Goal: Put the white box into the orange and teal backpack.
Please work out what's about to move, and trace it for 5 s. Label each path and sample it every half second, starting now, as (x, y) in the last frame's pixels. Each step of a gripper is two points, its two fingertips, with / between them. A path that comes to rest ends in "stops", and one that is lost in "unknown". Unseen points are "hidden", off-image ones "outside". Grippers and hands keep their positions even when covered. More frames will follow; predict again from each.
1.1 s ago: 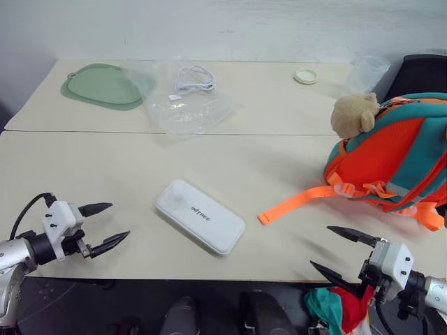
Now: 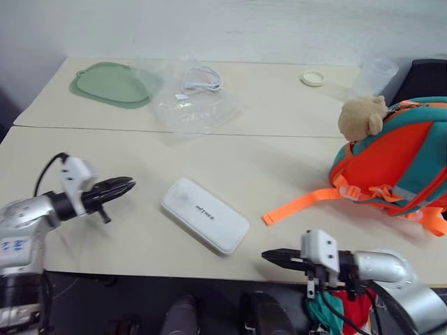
white box: (203, 217) (207, 219) (212, 217) (213, 219) (209, 218) (196, 209) (183, 201) (170, 193) (156, 188) (142, 179) (138, 156)
orange and teal backpack: (401, 154) (401, 154) (401, 154) (401, 154) (401, 154) (401, 154) (401, 154) (401, 153) (392, 145) (343, 139) (288, 141)
tan plush keychain: (357, 117) (357, 117) (357, 117) (357, 117) (357, 117) (357, 117) (357, 117) (355, 116) (341, 104) (279, 101) (212, 127)
left gripper: (133, 179)/(135, 183) (168, 194)/(169, 198) (163, 210)/(165, 215) (147, 213)/(154, 218) (167, 214)/(173, 211) (165, 211)/(170, 206) (163, 209)/(167, 202) (156, 205)/(160, 198) (143, 202)/(146, 195) (134, 194)/(135, 186) (134, 173)/(134, 164)
right gripper: (262, 253)/(261, 255) (245, 241)/(244, 244) (260, 221)/(259, 223) (265, 217)/(264, 219) (276, 215)/(273, 218) (334, 212)/(318, 220) (391, 209)/(363, 223) (421, 197)/(395, 206) (358, 156)/(347, 153) (292, 152)/(287, 148) (268, 173)/(264, 172)

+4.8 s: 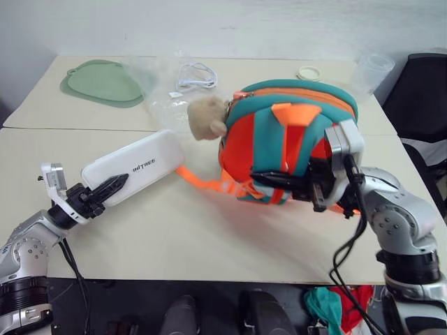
white box: (133, 167) (146, 138) (168, 138) (158, 145) (177, 158) (225, 118) (281, 138) hidden hidden hidden hidden
orange and teal backpack: (286, 140) (291, 142) (291, 145) (291, 145) (289, 144) (296, 142) (300, 148) (301, 148) (302, 149) (297, 145) (294, 142)
tan plush keychain: (207, 118) (219, 142) (221, 165) (244, 170) (232, 163) (242, 140) (235, 163) (237, 160) (240, 156) (231, 145) (217, 132)
left gripper: (129, 183)/(129, 174) (142, 158)/(141, 149) (156, 159)/(157, 151) (145, 165)/(145, 158) (164, 167)/(168, 170) (208, 128)/(212, 126) (260, 141)/(264, 142) (238, 133)/(239, 152) (217, 125)/(213, 161) (220, 125)/(215, 152) (206, 123)/(206, 135)
right gripper: (254, 176)/(250, 174) (288, 169)/(285, 168) (279, 172)/(276, 172) (272, 174)/(269, 173) (270, 173)/(267, 172) (267, 181)/(264, 180) (263, 186)/(259, 185) (265, 185)/(262, 184) (267, 184)/(264, 182) (266, 180)/(262, 178) (266, 178)/(262, 176)

